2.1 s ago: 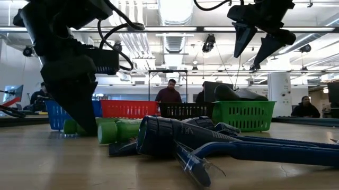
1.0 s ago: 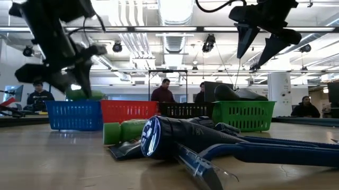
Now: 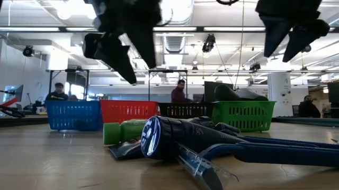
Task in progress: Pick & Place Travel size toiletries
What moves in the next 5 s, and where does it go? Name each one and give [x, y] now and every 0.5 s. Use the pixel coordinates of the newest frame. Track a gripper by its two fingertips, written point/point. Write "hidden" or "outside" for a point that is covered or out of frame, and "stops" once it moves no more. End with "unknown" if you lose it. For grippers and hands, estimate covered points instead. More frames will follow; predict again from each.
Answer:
small green bottle: hidden hidden hidden hidden hidden [124, 67] [96, 84] [83, 108] [75, 122] stops
dark tube with shiny blue cap: [190, 138] [190, 138] [190, 138] [190, 138] [192, 139] [201, 140] stops
robot's left gripper: [141, 80]/[161, 62] [158, 114]/[187, 110] [150, 121]/[180, 119] [157, 131]/[187, 130] [156, 140]/[174, 140] [128, 65]/[139, 62] [98, 94]/[108, 92] [90, 104]/[107, 100] [127, 56]/[144, 41] [144, 91]/[171, 69] [149, 86]/[169, 78]
robot's right gripper: [266, 57]/[284, 63] [277, 54]/[289, 60] [278, 52]/[289, 59] [279, 52]/[289, 58] [280, 52]/[289, 58] [281, 47]/[290, 55] [277, 44]/[290, 54] [278, 48]/[292, 57] [278, 49]/[293, 57] [280, 49]/[293, 57] [285, 50]/[294, 58]

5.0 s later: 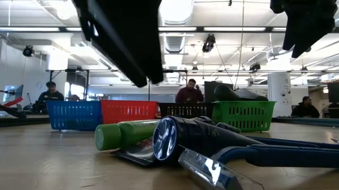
small green bottle: [132, 134] [132, 134] [132, 133] [124, 86] [99, 78] [83, 92] [78, 107] [77, 112] stops
dark toiletry tube: [166, 140] [168, 140] [173, 140] [175, 139] [175, 139] [175, 139] [175, 139] [175, 139] [175, 139] [175, 139] [167, 141]
blue disposable razor: [268, 162] [270, 163] [275, 165] stops
robot's left gripper: [149, 86]/[169, 78] [143, 125]/[163, 125] [127, 148]/[147, 153] [130, 114]/[145, 112] [95, 63]/[109, 60] [81, 103]/[94, 100] [77, 105]/[95, 101] [130, 48]/[146, 30] [189, 80]/[228, 56] [186, 110]/[227, 100] [183, 133]/[223, 131]
robot's right gripper: [285, 50]/[294, 58] [281, 53]/[290, 59] [282, 55]/[290, 60] [282, 56]/[290, 60] [281, 56]/[290, 60] [283, 56]/[295, 62] [282, 56]/[295, 62] [283, 56]/[296, 62] [296, 56]/[305, 62] [311, 53]/[316, 61] [312, 61]/[318, 66]

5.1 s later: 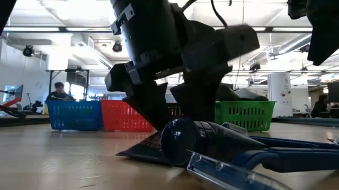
dark toiletry tube: [165, 141] [160, 141] [154, 87] [144, 72] [134, 108] [132, 122] stops
robot's left gripper: [178, 141]/[217, 142] [174, 150]/[205, 151] [172, 77]/[189, 69] [152, 78]/[163, 75] [139, 104]/[151, 102] [147, 90]/[163, 86] [166, 56]/[180, 48] [193, 25]/[209, 1] [217, 45]/[248, 4] [197, 111]/[249, 86] [181, 152]/[237, 149]
robot's right gripper: [311, 61]/[317, 65] [309, 59]/[315, 64] [307, 58]/[313, 63] [302, 54]/[311, 61] [302, 54]/[312, 62] [302, 47]/[312, 57] [303, 47]/[311, 56] [319, 33]/[313, 50] outside/[329, 46] outside/[337, 45] outside/[336, 46]

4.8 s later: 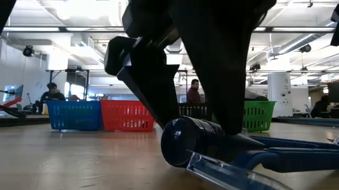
dark tube with shiny blue cap: [208, 141] [207, 141] [200, 121] [156, 25] [139, 72] [129, 91] [125, 110] [124, 121] stops
robot's left gripper: [185, 135]/[245, 121] [182, 156]/[228, 159] [182, 135]/[202, 135] [148, 35]/[165, 28] [138, 76]/[149, 73] [122, 97]/[134, 93] [123, 102]/[141, 95] [166, 27]/[179, 0] [96, 37]/outside [87, 21]/outside [75, 14]/outside
robot's right gripper: outside/[337, 45] outside/[337, 48] outside/[337, 49] outside/[335, 51] outside/[334, 50] outside/[335, 51] outside/[336, 51] outside outside outside/[309, 62] outside/[271, 114]

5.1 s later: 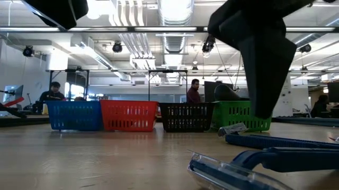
blue disposable razor: [276, 166] [276, 166] [266, 145] [215, 61] [186, 72] [184, 106] [185, 122] [185, 125] stops
robot's left gripper: [75, 12]/outside [76, 10]/outside outside outside outside outside outside outside outside stops
robot's right gripper: outside/[262, 116] outside/[257, 158] [338, 181]/[304, 171] [205, 50]/[206, 52] [189, 76]/[192, 77] [185, 109]/[189, 110] [171, 99]/[186, 103] [219, 74]/[238, 82] [265, 127]/[282, 125] [254, 139]/[267, 136] [264, 135]/[277, 129]

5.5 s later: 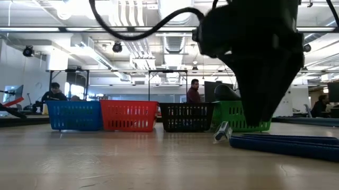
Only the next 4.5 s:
blue disposable razor: [276, 139] [243, 113] [209, 87] [177, 74] [184, 113] [186, 122] stops
blue disposable razor: [293, 148] [293, 148] [293, 148] [293, 148] [293, 148] [293, 148] [293, 148] [295, 148] [283, 140] [198, 81]
robot's right gripper: [253, 124]/[265, 121] [270, 147]/[269, 141] [258, 118]/[258, 117] [176, 75]/[178, 76] [178, 97]/[187, 99] [205, 64]/[217, 73] [305, 123]/[305, 124] [306, 164]/[306, 156] [288, 147]/[288, 146] [174, 60]/[176, 61]

